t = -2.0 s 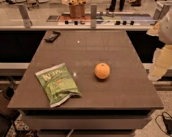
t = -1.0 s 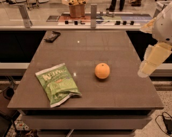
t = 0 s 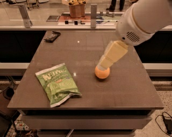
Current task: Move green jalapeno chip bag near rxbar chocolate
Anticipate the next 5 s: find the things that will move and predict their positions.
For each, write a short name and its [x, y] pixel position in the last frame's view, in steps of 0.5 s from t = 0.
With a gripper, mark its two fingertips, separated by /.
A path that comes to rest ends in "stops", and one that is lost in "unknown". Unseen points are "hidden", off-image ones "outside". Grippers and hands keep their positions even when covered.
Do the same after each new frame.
green jalapeno chip bag: [58, 84] [58, 84] [58, 84] [58, 84] [58, 84] [58, 84] [58, 84] [57, 84] [56, 84] stops
robot gripper with yellow fingers: [100, 69]/[102, 60] [83, 74]/[85, 65] [72, 82]/[74, 73] [68, 88]/[69, 78] [67, 89]/[67, 79] [65, 91]/[65, 82] [63, 98]/[63, 87] [59, 103]/[60, 93] [55, 102]/[57, 96] [55, 100]/[56, 95] [55, 97]/[56, 95]

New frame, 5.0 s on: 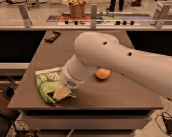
green jalapeno chip bag: [55, 85] [56, 84] [62, 75] [68, 64] [70, 52] [72, 41] [73, 33] [72, 29] [71, 28] [70, 28] [69, 28]
robot gripper with yellow fingers: [55, 97]/[56, 95] [56, 95]/[57, 93] [62, 85]/[64, 83] [68, 74]/[69, 72] [70, 62]/[72, 60] [72, 51]/[74, 49] [73, 41]/[74, 40] [72, 38]/[73, 36] [71, 37]/[72, 35] [70, 36]/[71, 34] [70, 36]/[71, 34]

